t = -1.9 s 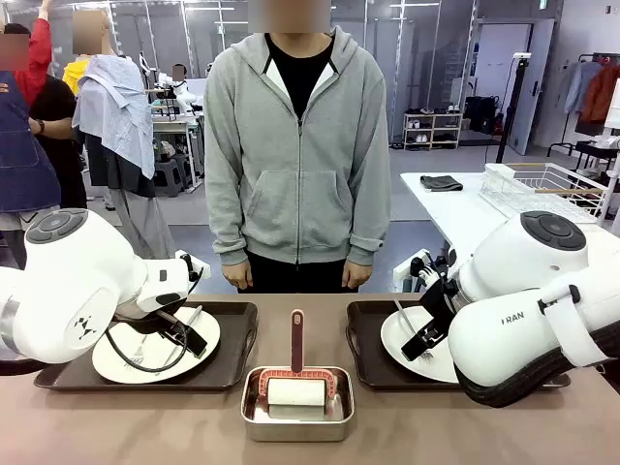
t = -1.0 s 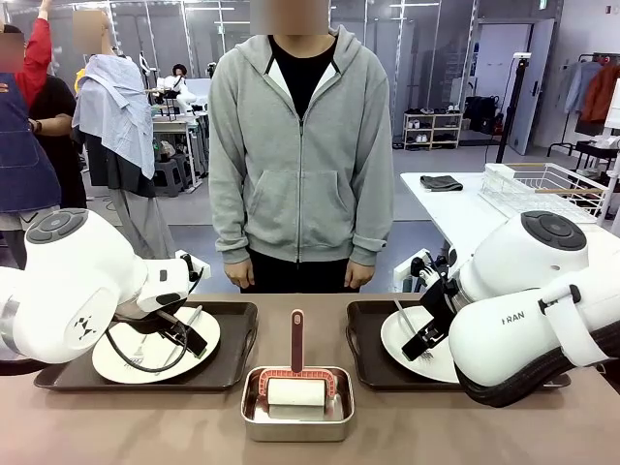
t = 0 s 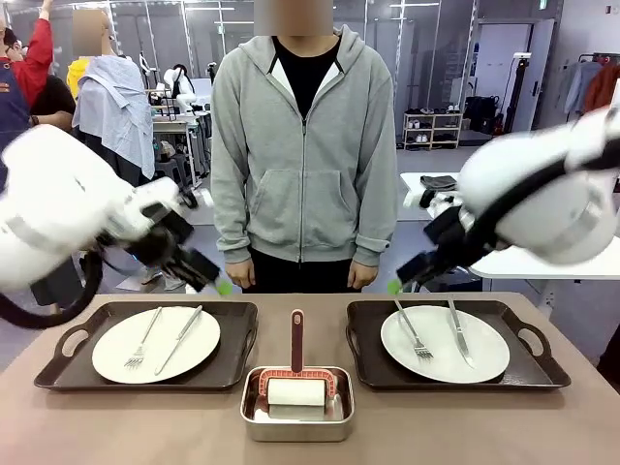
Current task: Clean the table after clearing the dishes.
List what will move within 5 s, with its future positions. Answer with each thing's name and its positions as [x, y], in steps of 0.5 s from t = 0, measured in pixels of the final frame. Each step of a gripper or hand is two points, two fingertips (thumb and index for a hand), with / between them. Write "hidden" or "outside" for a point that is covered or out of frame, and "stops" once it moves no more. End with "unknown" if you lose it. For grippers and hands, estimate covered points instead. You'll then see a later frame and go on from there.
dark brown tray: [455, 345] [455, 345] [455, 345] [455, 345] [455, 345] [455, 345] [455, 345] [455, 345] [452, 342] [436, 325] [408, 275]
white plate: [445, 344] [445, 344] [445, 344] [445, 344] [445, 344] [445, 344] [445, 344] [445, 344] [443, 340] [431, 323] [407, 271]
silver fork: [414, 331] [414, 331] [414, 331] [414, 331] [414, 331] [414, 331] [414, 331] [414, 331] [412, 329] [401, 314] [383, 270]
silver knife: [460, 333] [460, 333] [460, 333] [460, 333] [460, 333] [460, 333] [460, 333] [460, 333] [457, 330] [443, 311] [411, 262]
hand on the left: [254, 284]/[247, 288] [254, 285]/[247, 288] [254, 285]/[247, 289] [254, 286]/[247, 290] [255, 286]/[247, 290] [254, 286]/[246, 290] [263, 286]/[256, 291] [304, 295]/[296, 305] [342, 305]/[334, 319] [342, 301]/[336, 317] [332, 266]/[333, 284]
hand on the right: [349, 285]/[356, 289] [348, 286]/[355, 289] [348, 286]/[355, 290] [348, 287]/[355, 291] [348, 287]/[355, 290] [347, 284]/[353, 287] [381, 272]/[389, 278] [453, 284]/[467, 294] [496, 302]/[514, 310] [465, 287]/[480, 288] [412, 241]/[423, 240]
robot's left gripper: [226, 294]/[203, 288] [185, 256]/[180, 281] [187, 264]/[180, 290] [178, 261]/[172, 289] [59, 264]/[61, 295] outside outside stops
robot's right gripper: [417, 283]/[391, 290] [421, 270]/[418, 248] [422, 275]/[419, 252] [433, 274]/[431, 250] [528, 286]/[532, 257] outside outside outside outside outside outside

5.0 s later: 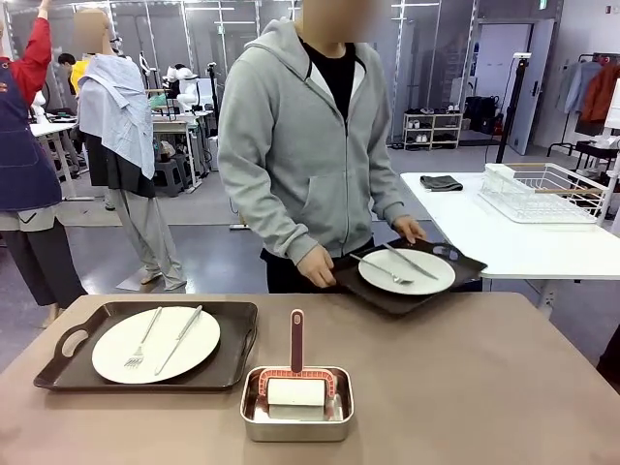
dark brown tray: [408, 275] [428, 238] [443, 217] [459, 208] [465, 207] stops
white plate: [407, 271] [428, 234] [442, 214] [456, 205] [463, 205] stops
silver fork: [383, 270] [411, 237] [430, 218] [446, 209] [452, 208] [452, 208] [453, 206] [463, 189] hidden hidden hidden
silver knife: [411, 262] [424, 227] [439, 208] [453, 201] stops
hand on the left: [332, 266]/[333, 284] [383, 252]/[376, 262] [431, 227]/[425, 236] [453, 216]/[448, 226] [460, 214]/[458, 224] [456, 211]/[459, 215] [455, 205]/[462, 206] [465, 190]/[471, 188] outside outside outside
hand on the right: [412, 241]/[423, 240] [407, 211]/[417, 209] [405, 197]/[412, 195] outside outside outside outside outside outside outside outside
robot's right gripper: outside [534, 219]/[528, 198] [420, 218]/[404, 221] [383, 242]/[369, 256] [390, 240]/[377, 253] [362, 238]/[359, 259] [315, 265]/[322, 286] [296, 286]/[300, 307] [295, 308]/[294, 329] [297, 320]/[296, 342] [296, 335]/[295, 350]

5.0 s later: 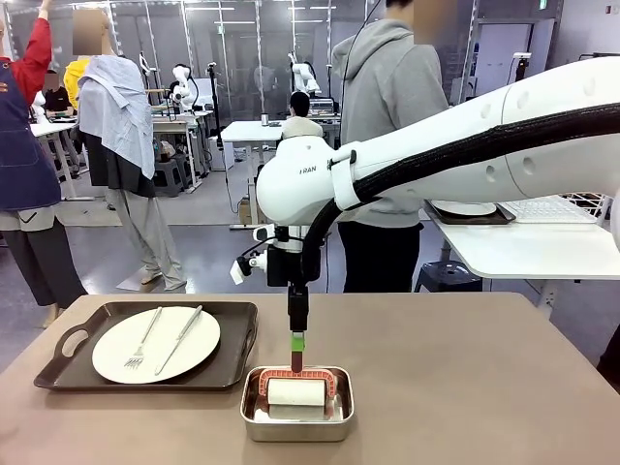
pink lint roller: [297, 371] [297, 372] [297, 371] [313, 345] [330, 328] [349, 326] [368, 324] [371, 327] [378, 339] [395, 345] [427, 346]
hand on the left: outside outside outside outside [448, 202]/[454, 206] outside outside outside [450, 151]/[454, 155] [452, 150]/[455, 154] [480, 154]/[483, 156]
robot's right gripper: [296, 335]/[295, 350] [294, 342]/[293, 349] [294, 344]/[294, 349] [303, 331]/[302, 336] [352, 287]/[346, 290] [384, 296]/[375, 294] [383, 298]/[375, 296] [388, 305]/[380, 303] [397, 320]/[389, 316] [414, 327]/[406, 323] [444, 327]/[436, 323]

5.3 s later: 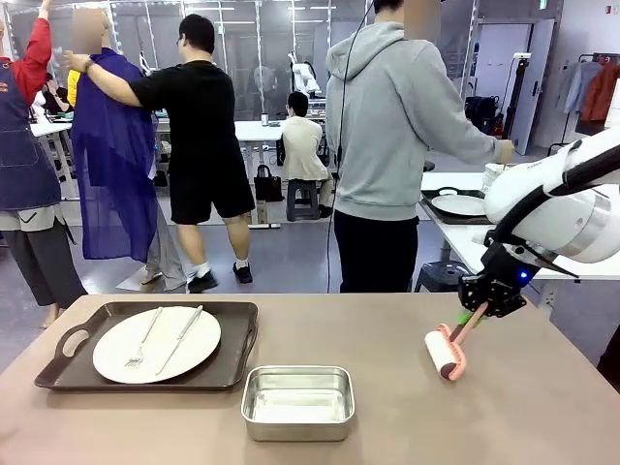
pink lint roller: [451, 346] [494, 345] [536, 344] [559, 325] [560, 328] [559, 328] [545, 319] [473, 279] [369, 306] [329, 327] [323, 329]
white plate: [463, 205] [463, 205] [463, 205] [463, 202] [458, 187] [460, 178] [463, 173] [463, 171] hidden hidden [563, 170]
hand on the left: [507, 159]/[511, 159] [495, 182]/[494, 186] [483, 204]/[476, 213] [478, 205]/[469, 215] [461, 186]/[455, 195] [457, 178]/[451, 188] [456, 175]/[450, 185] outside outside outside outside
robot's right gripper: [469, 324]/[461, 321] [513, 319]/[504, 318] [543, 317]/[533, 318] [570, 296]/[558, 297] [568, 303]/[557, 303] [568, 300]/[556, 300] [568, 300]/[556, 300] [489, 252]/[481, 257] [362, 281]/[358, 289] [328, 299]/[326, 308] [328, 299]/[326, 307]

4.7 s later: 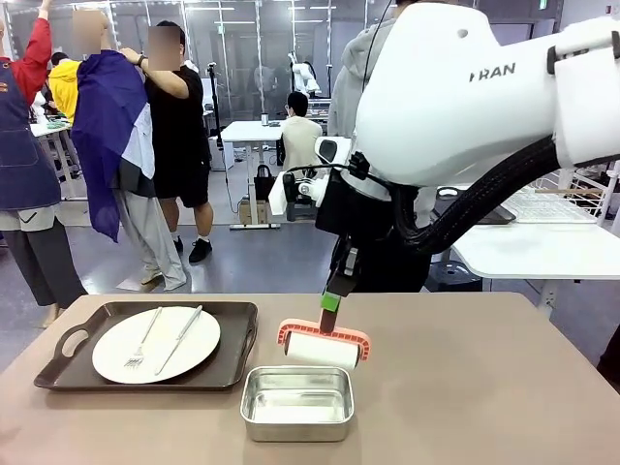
pink lint roller: [325, 327] [318, 335] [300, 360] [300, 370] stops
hand on the left: outside outside [526, 188]/[518, 199] [435, 229]/[427, 238] [395, 246]/[387, 254] [389, 248]/[380, 255] [383, 250]/[374, 257] [277, 267]/[269, 274] [258, 275]/[251, 281] [266, 279]/[261, 285] [255, 285]/[250, 290]
hand on the right: outside outside outside outside outside outside [395, 223]/[402, 225] [356, 249]/[361, 254] [356, 266]/[361, 272] [368, 280]/[374, 285] [363, 287]/[370, 293]
robot's right gripper: [329, 299]/[327, 307] [316, 308]/[316, 317] [298, 330]/[297, 338] [297, 343]/[297, 350] [294, 343]/[293, 356] [291, 337]/[289, 355] [291, 324]/[288, 353] [292, 323]/[288, 352] [292, 323]/[288, 352] [304, 294]/[292, 305] [391, 279]/[386, 257]

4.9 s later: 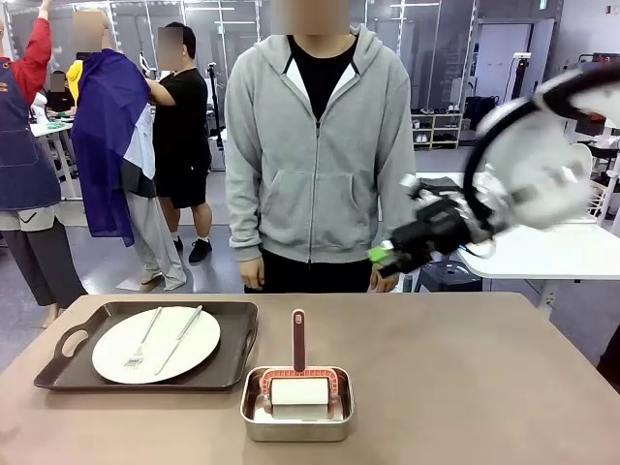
dark brown tray: [151, 347] [151, 347] [151, 347] [151, 347] [151, 347] [151, 347] [173, 332] [246, 297] [353, 245] [419, 209] [443, 200]
white plate: [156, 345] [156, 345] [156, 345] [156, 345] [156, 345] [156, 345] [176, 330] [245, 295] [353, 242] [417, 206] [437, 197]
silver fork: [143, 340] [143, 340] [143, 340] [143, 340] [143, 340] [143, 340] [163, 325] [233, 296] [344, 246] [413, 210] [435, 201]
silver knife: [179, 339] [179, 339] [179, 339] [179, 339] [179, 339] [179, 339] [195, 325] [258, 292] [357, 240] [418, 204] [437, 195]
hand on the left: [263, 284]/[258, 289] [227, 288]/[220, 294] [233, 290]/[227, 296] [186, 291]/[177, 299] [139, 293]/[128, 301] [103, 300]/[88, 307] [119, 300]/[101, 308] [178, 272]/[165, 288] [299, 245]/[291, 259] [404, 227]/[396, 238] [449, 216]/[441, 227]
hand on the right: [372, 287]/[379, 293] [328, 289]/[335, 294] [335, 291]/[342, 296] [310, 293]/[317, 303] [285, 296]/[291, 309] [260, 303]/[267, 316] [260, 296]/[270, 304] [304, 268]/[314, 271] [365, 224]/[373, 222] [392, 193]/[398, 191] outside
robot's left gripper: outside outside outside outside outside outside outside outside [50, 189]/[50, 200] [196, 250]/[201, 230] [207, 292]/[215, 267]
robot's right gripper: [376, 274]/[367, 258] [454, 279]/[466, 242] [587, 311]/[601, 272] outside outside stops

